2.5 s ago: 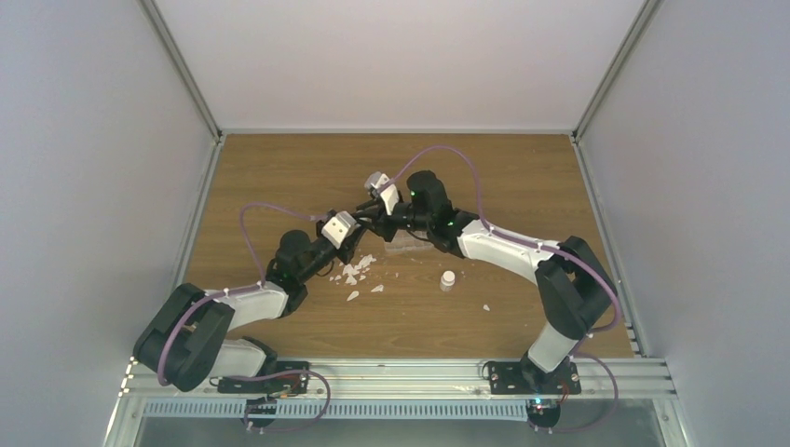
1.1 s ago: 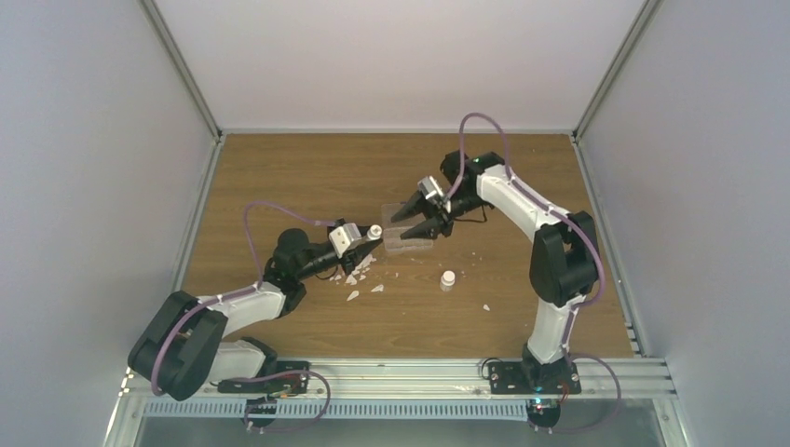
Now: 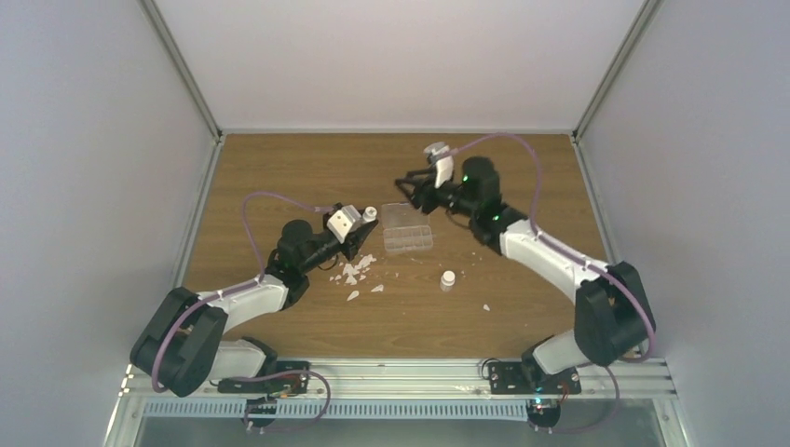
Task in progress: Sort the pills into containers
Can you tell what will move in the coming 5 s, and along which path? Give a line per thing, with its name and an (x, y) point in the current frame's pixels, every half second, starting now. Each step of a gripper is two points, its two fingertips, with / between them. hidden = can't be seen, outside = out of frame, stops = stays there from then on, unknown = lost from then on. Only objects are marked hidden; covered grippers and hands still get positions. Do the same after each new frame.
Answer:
small white pill bottle: (369, 215) (368, 214) (367, 214) (367, 214) (367, 212) (367, 210) (367, 209) (367, 211) (366, 220) (371, 232) (368, 230)
white bottle cap: (370, 211) (369, 210) (369, 210) (369, 210) (369, 208) (368, 205) (368, 204) (369, 206) (368, 216) (372, 228) (369, 228)
left gripper: (367, 211)/(378, 221) (365, 210)/(377, 220) (364, 210)/(375, 220) (364, 210)/(374, 219) (363, 208)/(374, 216) (362, 206)/(373, 213) (362, 205)/(373, 211) (363, 207)/(373, 214) (364, 215)/(373, 225) (371, 226)/(377, 238) (367, 225)/(374, 236)
right gripper: (396, 184)/(406, 174) (367, 206)/(378, 194) (362, 209)/(372, 196) (359, 210)/(369, 198) (361, 208)/(369, 198) (362, 207)/(369, 198) (363, 206)/(369, 198) (364, 209)/(370, 200) (363, 220)/(367, 209) (368, 235)/(369, 222) (369, 238)/(370, 221)

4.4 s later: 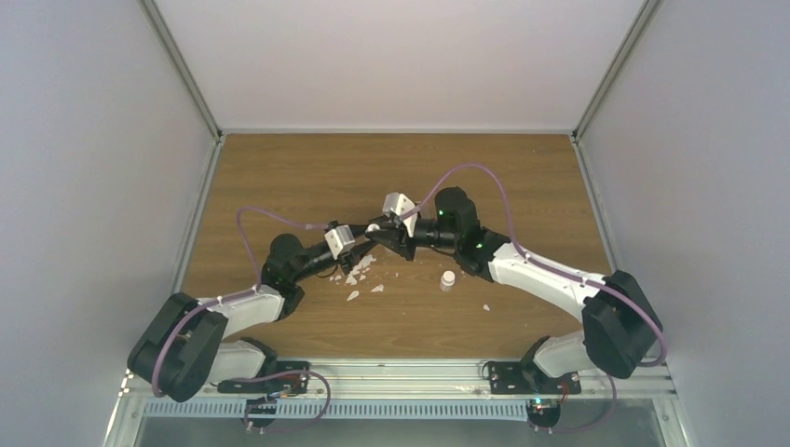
small white pill bottle: (372, 232) (368, 231) (364, 226) (359, 221) (358, 219) (356, 219) (355, 219) (355, 220) (363, 229) (368, 236) (359, 229)
white bottle cap: (373, 228) (370, 228) (365, 223) (360, 217) (359, 215) (357, 215) (357, 215) (357, 216) (364, 225) (369, 233) (361, 225)
left gripper: (372, 226)/(378, 238) (368, 225)/(375, 237) (362, 222)/(371, 232) (356, 217)/(368, 227) (354, 215)/(366, 225) (352, 215)/(363, 224) (352, 215)/(363, 223) (352, 216)/(363, 225) (361, 224)/(370, 235) (368, 231)/(375, 243) (358, 223)/(368, 233)
right gripper: (368, 235)/(369, 222) (369, 238)/(370, 221) (362, 229)/(366, 213) (348, 207)/(358, 195) (347, 206)/(358, 195) (347, 210)/(357, 199) (347, 212)/(355, 202) (347, 214)/(352, 204) (356, 230)/(358, 216) (364, 244)/(361, 226) (361, 228)/(362, 210)

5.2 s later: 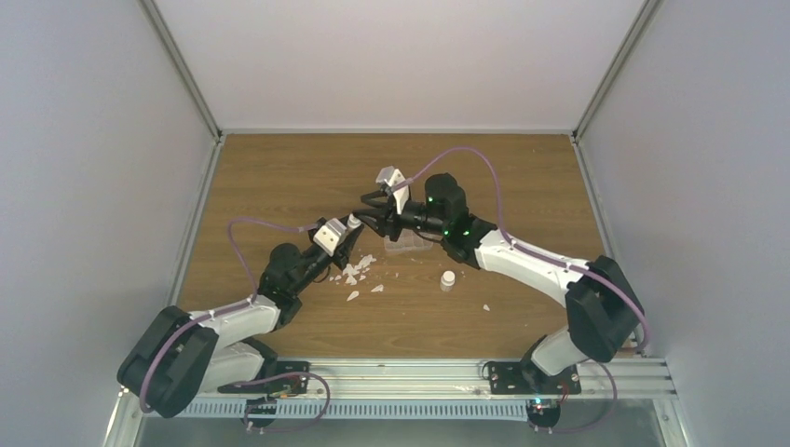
small white pill bottle: (353, 222) (350, 219) (347, 216) (344, 213) (344, 211) (346, 213) (350, 220) (363, 237) (366, 247) (348, 220) (346, 216)
white bottle cap: (354, 219) (351, 215) (348, 212) (346, 209) (345, 207) (347, 208) (351, 215) (364, 235) (367, 244) (349, 216) (347, 212)
left gripper: (351, 217)/(363, 226) (347, 215)/(359, 223) (343, 212)/(356, 220) (340, 210)/(352, 217) (339, 208)/(352, 214) (342, 209)/(353, 216) (347, 216)/(357, 225) (363, 232)/(370, 244) (367, 240)/(372, 253) (346, 215)/(358, 226) (342, 212)/(357, 221)
right gripper: (357, 215)/(362, 198) (351, 213)/(358, 198) (344, 211)/(353, 199) (341, 209)/(351, 199) (340, 207)/(349, 199) (343, 210)/(349, 201) (347, 219)/(351, 209) (360, 242)/(360, 228) (366, 251)/(364, 237) (358, 223)/(362, 205) (349, 200)/(360, 189)

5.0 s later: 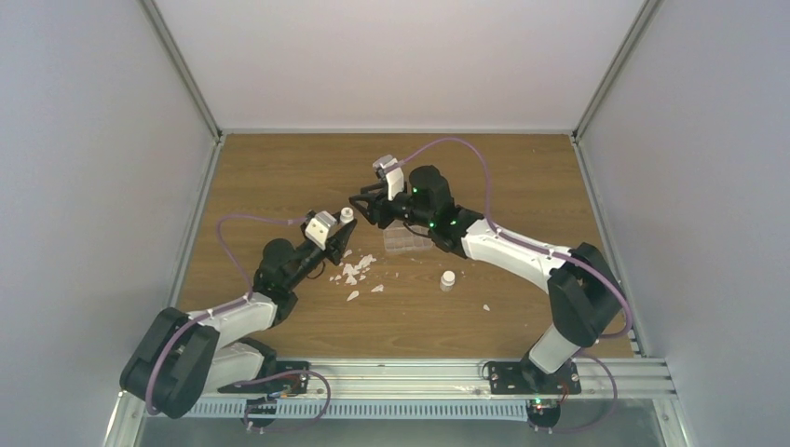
small white pill bottle: (346, 216) (344, 216) (344, 216) (344, 217) (344, 217) (351, 223) (362, 234) (375, 253) (373, 241) (360, 229) (349, 221)
white bottle cap: (347, 212) (346, 212) (346, 212) (346, 213) (346, 213) (352, 219) (363, 231) (378, 251) (375, 237) (361, 225) (351, 217)
left gripper: (342, 212)/(357, 221) (341, 212)/(353, 221) (341, 212)/(353, 221) (341, 213)/(353, 222) (341, 213)/(353, 222) (348, 218)/(359, 229) (361, 228)/(370, 241) (378, 247)/(381, 259) (374, 235)/(380, 249) (358, 223)/(369, 235) (346, 217)/(359, 226)
right gripper: (349, 200)/(360, 189) (336, 207)/(346, 196) (337, 210)/(347, 200) (338, 212)/(346, 202) (338, 214)/(345, 204) (345, 223)/(349, 212) (358, 239)/(357, 225) (378, 258)/(370, 245) (390, 267)/(378, 245) (370, 209)/(374, 194) (357, 188)/(371, 180)

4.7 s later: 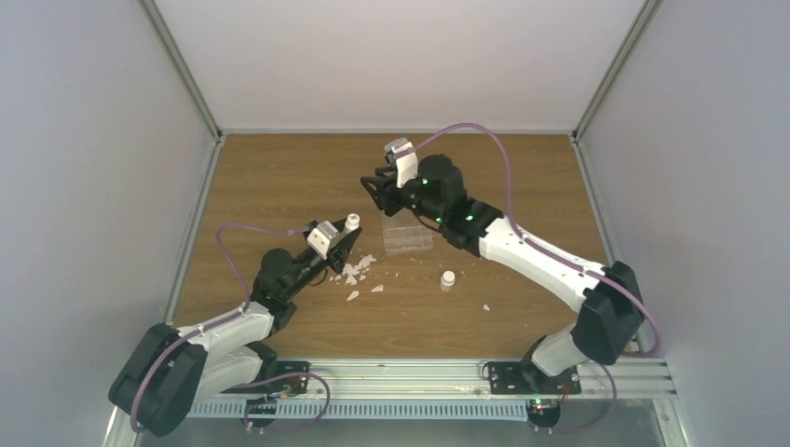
right gripper: (362, 180)/(375, 170) (353, 194)/(368, 186) (343, 207)/(357, 199) (339, 213)/(350, 204) (339, 216)/(350, 206) (339, 218)/(350, 208) (344, 225)/(349, 212) (353, 238)/(351, 223) (359, 240)/(354, 225) (362, 231)/(355, 217) (360, 220)/(354, 206)

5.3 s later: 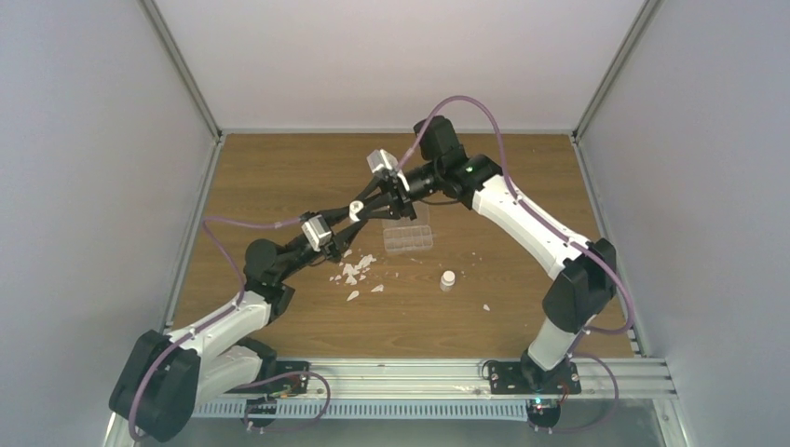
white bottle cap: (357, 206) (353, 199) (368, 175) (383, 195) hidden hidden (393, 274) stops
right gripper: (358, 215)/(354, 200) (354, 207)/(352, 194) (369, 184)/(368, 170) (380, 201)/(387, 191) (389, 256)/(395, 248) (388, 274)/(396, 268) (413, 223)/(428, 218) (419, 198)/(434, 194) (422, 191)/(437, 188) (421, 189)/(437, 187) (425, 195)/(439, 189)

